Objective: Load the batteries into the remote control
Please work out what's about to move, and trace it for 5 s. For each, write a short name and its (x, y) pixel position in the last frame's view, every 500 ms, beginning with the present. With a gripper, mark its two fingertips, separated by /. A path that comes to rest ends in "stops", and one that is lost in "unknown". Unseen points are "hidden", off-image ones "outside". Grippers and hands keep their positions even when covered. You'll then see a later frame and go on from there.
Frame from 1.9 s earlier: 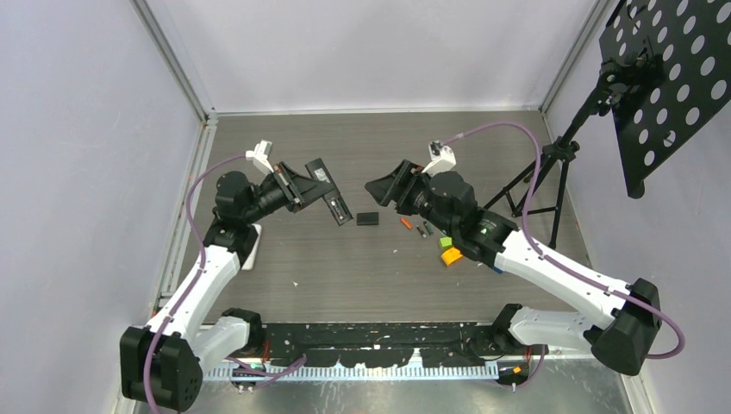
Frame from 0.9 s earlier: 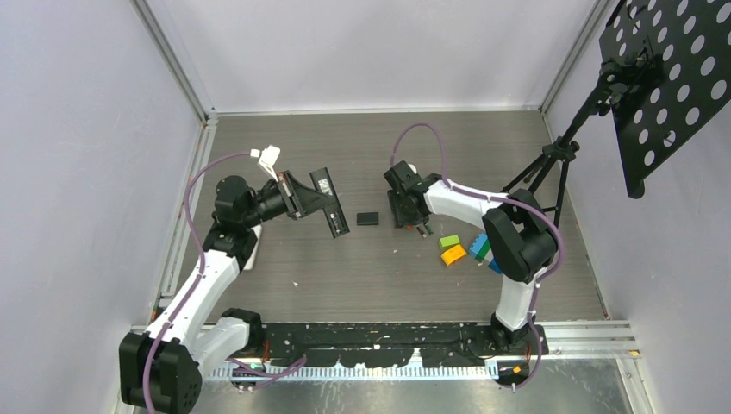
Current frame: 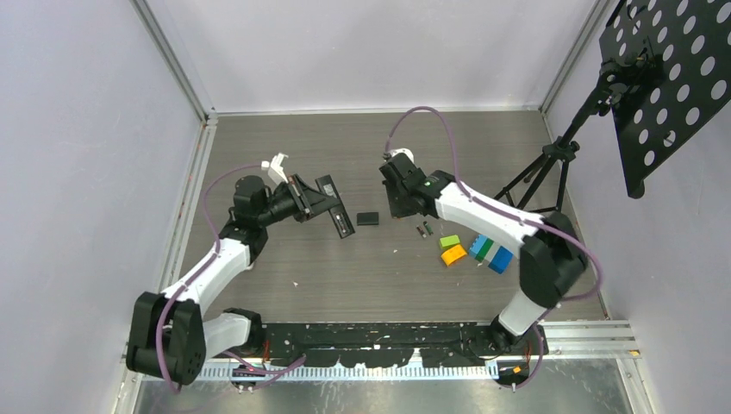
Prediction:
black remote control: (335, 207) (337, 209) (339, 210) (341, 211) (342, 212) (342, 212) (344, 200) (345, 190) (344, 186) stops
orange battery: hidden hidden (356, 231) hidden hidden (354, 228) (356, 217) (355, 204) (354, 199) stops
robot's left gripper: (337, 202)/(338, 200) (342, 207)/(342, 205) (342, 206)/(343, 204) (342, 206)/(343, 204) (343, 207)/(344, 205) (344, 207)/(344, 205) (345, 197)/(345, 195) (346, 182)/(345, 180) stops
robot's right gripper: (398, 210)/(399, 210) (360, 231)/(361, 230) (355, 227)/(356, 227) (352, 227)/(355, 226) (349, 227)/(357, 223) (343, 219)/(362, 215) (353, 207)/(372, 211) (355, 197)/(367, 208) (353, 193)/(359, 201) (352, 195)/(355, 200) (350, 195)/(352, 198)

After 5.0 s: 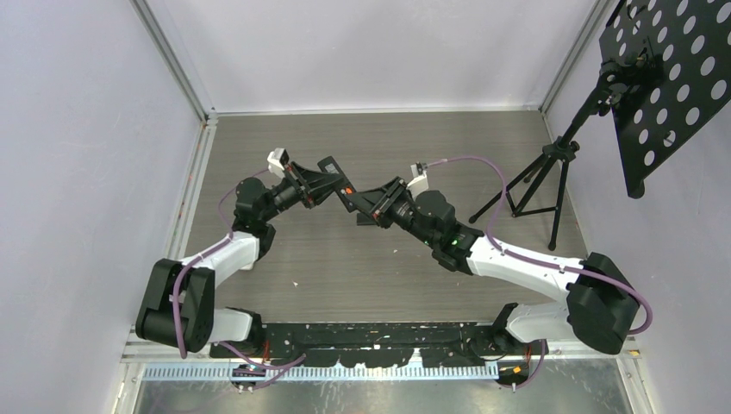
black remote control: (340, 184) (332, 191) (323, 199) (311, 210) (309, 214) (310, 214) (311, 214) (315, 215) (328, 219) (336, 220) (338, 219)
orange battery: (352, 196) (343, 205) (335, 214) (324, 224) (321, 227) (322, 228) (322, 228) (326, 229) (339, 233) hidden hidden
black battery cover: (368, 218) (368, 218) (368, 218) (368, 218) (368, 218) (367, 218) (368, 215) (370, 215) (372, 220) (368, 225) (358, 230)
robot's left gripper: (343, 179)/(342, 176) (341, 184)/(341, 182) (326, 193)/(326, 191) (308, 207)/(310, 205) (309, 211)/(310, 209) (310, 209)/(312, 207) (310, 209)/(312, 207) (310, 208)/(312, 206) (322, 213)/(323, 211) (340, 215)/(342, 214) (339, 212)/(341, 211)
robot's right gripper: (350, 195)/(351, 198) (350, 196)/(360, 205) (351, 197)/(371, 199) (372, 224)/(395, 211) (374, 228)/(390, 208) (370, 224)/(384, 204) (369, 218)/(380, 205) (374, 217)/(382, 209) (381, 222)/(391, 214) (360, 230)/(371, 223) (356, 234)/(368, 229)

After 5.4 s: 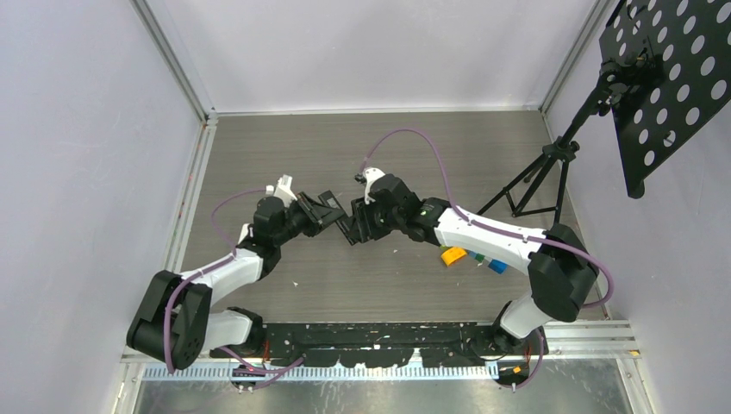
black remote control: (339, 218) (340, 220) (340, 222) (340, 221) (341, 219) (343, 217) (346, 215) (348, 213) (345, 204) (338, 196) (333, 193)
black battery cover: (352, 233) (351, 235) (352, 237) (351, 236) (352, 234) (354, 232) (356, 230) (360, 228) (358, 219) (351, 210) (348, 205)
robot's left gripper: (340, 213)/(342, 211) (340, 216)/(342, 214) (340, 216)/(342, 214) (340, 216)/(341, 214) (340, 214)/(342, 212) (349, 213)/(350, 210) (350, 212)/(351, 210) (350, 209)/(351, 207) (348, 199)/(348, 197) (341, 192)/(341, 189) (334, 188)/(334, 185)
robot's right gripper: (352, 234)/(363, 229) (347, 238)/(358, 232) (351, 241)/(362, 236) (346, 241)/(359, 236) (345, 239)/(359, 233) (343, 240)/(358, 234) (340, 235)/(365, 228) (353, 223)/(372, 232) (350, 211)/(354, 218) (341, 200)/(342, 203) (337, 192)/(338, 195)

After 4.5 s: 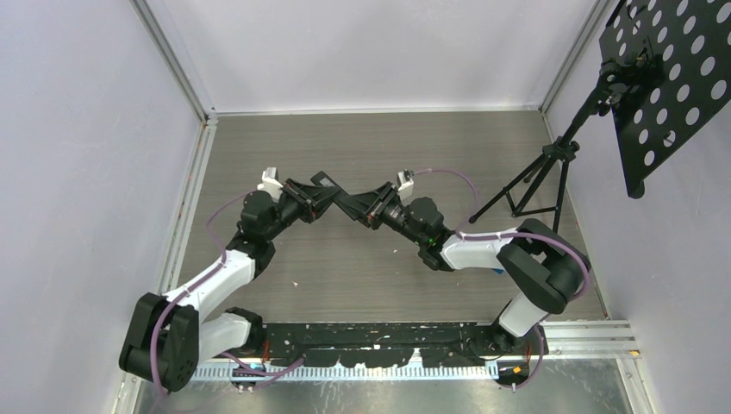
black remote control: (337, 196) (332, 192) (340, 198) (342, 202) (342, 199) (361, 186) (395, 176) (425, 176) (436, 182) stops
black battery cover: (351, 209) (347, 205) (351, 215) (349, 223) (346, 221) (363, 207) (377, 197) hidden hidden hidden hidden
robot's left gripper: (340, 192)/(340, 189) (334, 188)/(334, 185) (341, 193)/(342, 191) (346, 196)/(347, 196) (348, 193)/(348, 193) (336, 198)/(348, 194) (295, 211)/(323, 201) (281, 224)/(312, 215) (272, 227)/(305, 219) (249, 233)/(279, 218) (232, 256)/(254, 230)
robot's right gripper: (340, 199)/(341, 202) (337, 192)/(338, 195) (351, 198)/(353, 208) (348, 220)/(348, 222) (340, 214)/(341, 213) (347, 207)/(349, 207) (396, 183)/(402, 183) (439, 187)/(444, 186) (435, 191)/(447, 187) (423, 188)/(442, 185) (418, 196)/(439, 194)

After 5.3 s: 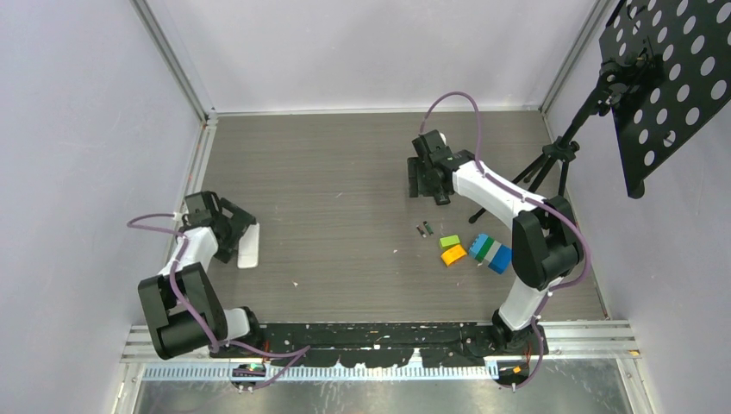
white remote control: (248, 246) (259, 240) (259, 240) (279, 240) (302, 227) (306, 225) (307, 219) (318, 190) (317, 173) stops
white battery cover: (248, 260) (269, 249) (270, 249) (289, 250) (313, 237) (317, 237) (317, 231) (326, 205) (327, 190) (326, 194) (326, 196)
robot's left gripper: (238, 250)/(254, 222) (251, 251)/(265, 226) (245, 247)/(263, 229) (264, 244)/(276, 233) (296, 228)/(305, 214) (301, 227)/(309, 212) (300, 226)/(309, 212) (295, 203)/(314, 182) (311, 181)/(321, 170) (319, 169)/(320, 167) (316, 169)/(317, 167)
robot's right gripper: (416, 194)/(438, 192) (415, 195)/(437, 193) (415, 197)/(437, 196) (393, 205)/(414, 208) (332, 218)/(350, 227) (310, 224)/(325, 231) (313, 232)/(317, 234) (323, 206)/(326, 209) (327, 180)/(326, 184) (326, 188)/(326, 192) (320, 192)/(321, 202)

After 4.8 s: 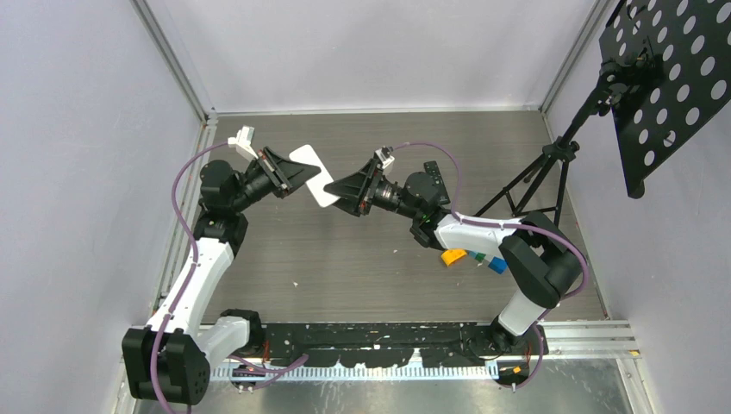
white battery cover: (326, 196) (326, 197) (327, 198) (327, 201) (327, 205) (332, 208) (353, 228) (370, 251) (375, 255) stops
robot's left gripper: (318, 169)/(319, 168) (315, 166)/(315, 163) (319, 170)/(319, 167) (315, 178)/(316, 175) (314, 183)/(315, 180) (311, 185)/(313, 183) (309, 185)/(312, 184) (319, 178)/(321, 178) (321, 179)/(322, 179) (319, 170)/(319, 169) (319, 167)/(319, 166)
robot's right gripper: (324, 188)/(325, 198) (320, 191)/(320, 193) (326, 191)/(326, 196) (327, 199)/(329, 206) (330, 208)/(331, 211) (332, 206)/(332, 208) (356, 214)/(357, 215) (372, 249)/(375, 251) (375, 236)/(389, 241) (337, 203)/(342, 204) (322, 187)/(323, 188)

